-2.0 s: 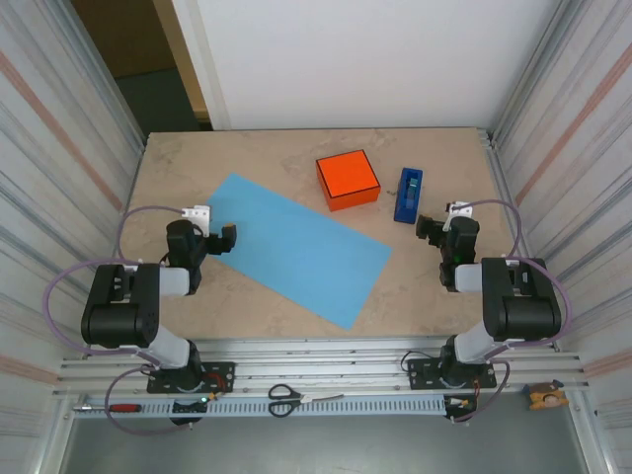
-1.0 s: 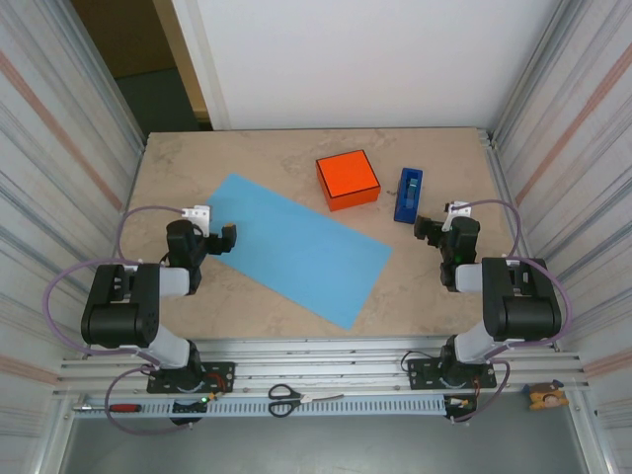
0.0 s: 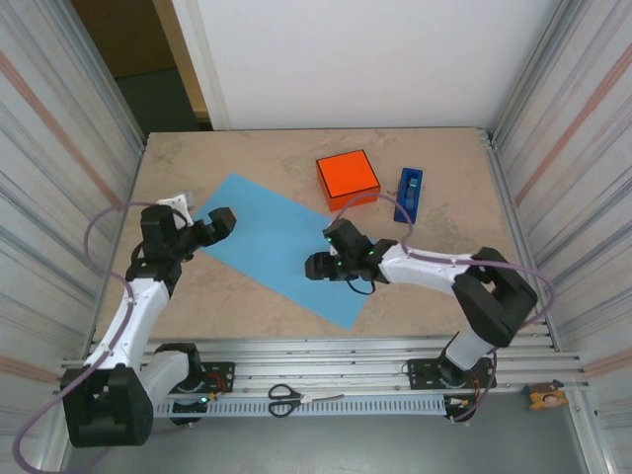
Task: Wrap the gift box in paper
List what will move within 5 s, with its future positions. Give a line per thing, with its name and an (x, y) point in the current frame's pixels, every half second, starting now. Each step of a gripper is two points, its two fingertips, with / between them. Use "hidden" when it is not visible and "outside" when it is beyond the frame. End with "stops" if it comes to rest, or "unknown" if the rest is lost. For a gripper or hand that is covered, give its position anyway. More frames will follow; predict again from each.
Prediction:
orange gift box: (348, 180) (348, 180) (348, 180) (348, 180) (348, 180) (348, 180) (348, 180) (345, 180) (340, 181) (334, 182) (330, 183)
blue wrapping paper: (290, 250) (307, 257) (322, 261) (316, 262) (310, 262) (307, 263) (306, 266) stops
robot's left gripper: (206, 223)/(231, 213) (243, 221)/(267, 214) (268, 244)/(293, 238) (261, 271)/(285, 262) (258, 261)/(283, 250) (257, 259)/(280, 248) (254, 274)/(277, 263) (268, 224)/(290, 214) (266, 216)/(285, 203) (277, 179)/(295, 166) (300, 180)/(317, 169)
robot's right gripper: (310, 269)/(329, 268) (341, 285)/(359, 287) (379, 272)/(396, 278) (384, 262)/(401, 271) (374, 244)/(393, 251) (376, 262)/(393, 269) (373, 257)/(393, 263) (362, 180)/(389, 189) (350, 172)/(374, 180) (338, 180)/(363, 191) (341, 169)/(360, 184)

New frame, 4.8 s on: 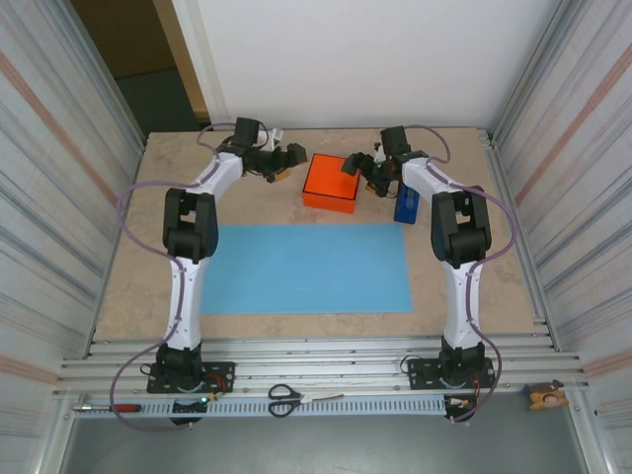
orange gift box: (331, 183) (329, 184) (323, 191) (314, 212) (307, 242) (301, 256) stops
robot's left gripper: (290, 172)/(307, 161) (306, 186)/(321, 175) (303, 193)/(312, 182) (288, 207)/(299, 197) (279, 255)/(293, 247) (274, 258)/(291, 251) (273, 262)/(290, 255) stops
robot's right gripper: (344, 171)/(365, 186) (336, 176)/(354, 191) (334, 183)/(350, 196) (323, 195)/(340, 208) (313, 242)/(332, 253) (308, 249)/(329, 261) (310, 249)/(331, 261) stops

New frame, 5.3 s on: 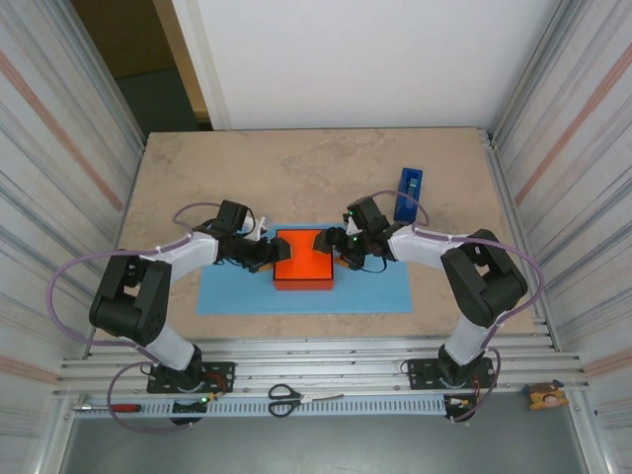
robot's left gripper: (277, 263)/(292, 257) (272, 253)/(291, 245) stops
robot's right gripper: (315, 248)/(335, 259) (337, 234)/(361, 247) (394, 257)/(414, 274) (392, 274)/(409, 287) (373, 274)/(392, 285) (363, 249)/(384, 262) (368, 243)/(382, 252) (371, 249)/(383, 257) (371, 247)/(383, 255) (383, 263)/(392, 268) (390, 268)/(395, 271)

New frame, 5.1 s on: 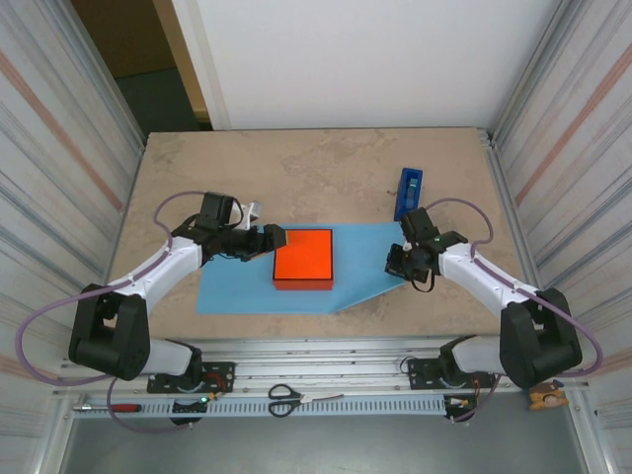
blue wrapping paper: (300, 267) (290, 266) (282, 264) (276, 263) stops
robot's left gripper: (270, 249)/(288, 242) (270, 246)/(288, 240) (285, 237)/(301, 227) (301, 233)/(316, 222) (307, 229)/(322, 218) (314, 234)/(324, 227) (317, 233)/(317, 232) (315, 233)/(316, 233) (309, 233)/(309, 233) (307, 236)/(307, 236) (290, 244)/(307, 239)
robot's right gripper: (390, 269)/(393, 270) (373, 257)/(373, 257) (342, 255)/(343, 254) (329, 259)/(330, 258) (321, 260)/(322, 259) (319, 263)/(321, 262) (315, 264)/(320, 260) (327, 236)/(352, 233) (330, 252)/(356, 261) (321, 256)/(348, 265) (321, 259)/(348, 269)

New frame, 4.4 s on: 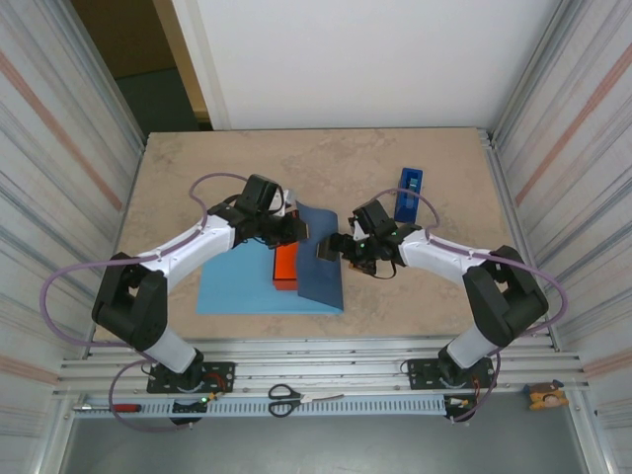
robot's left gripper: (307, 236)/(308, 236) (297, 241)/(307, 239) (267, 243)/(296, 236) (276, 258)/(300, 251) (278, 261)/(298, 255) (281, 260)/(297, 255) (281, 260)/(296, 256) (280, 259)/(293, 255) (275, 260)/(293, 254) (269, 253)/(291, 245) (275, 252)/(293, 245)

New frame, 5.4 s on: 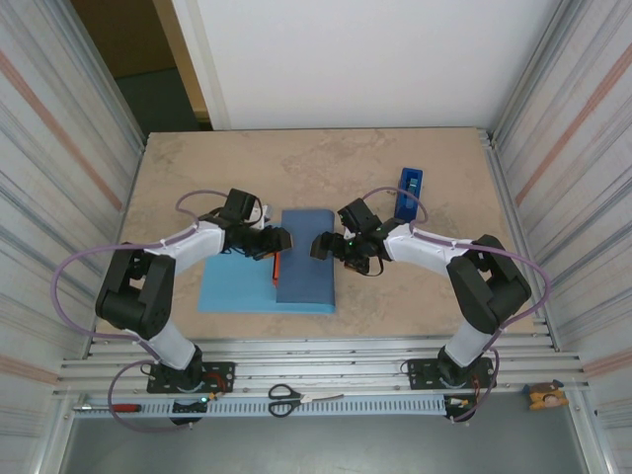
orange gift box: (302, 257) (302, 257) (308, 257) (323, 255) (330, 254) stops
blue wrapping paper: (270, 265) (270, 265) (275, 265) (290, 263) (297, 262) stops
robot's left gripper: (278, 251)/(291, 247) (278, 251)/(291, 247) (281, 251)/(293, 247) (299, 250)/(310, 245) (304, 248)/(316, 243) stops
robot's right gripper: (315, 255)/(344, 264) (323, 228)/(350, 241) (323, 226)/(346, 238) (351, 217)/(374, 232) (343, 226)/(366, 239) (337, 227)/(358, 239) stops

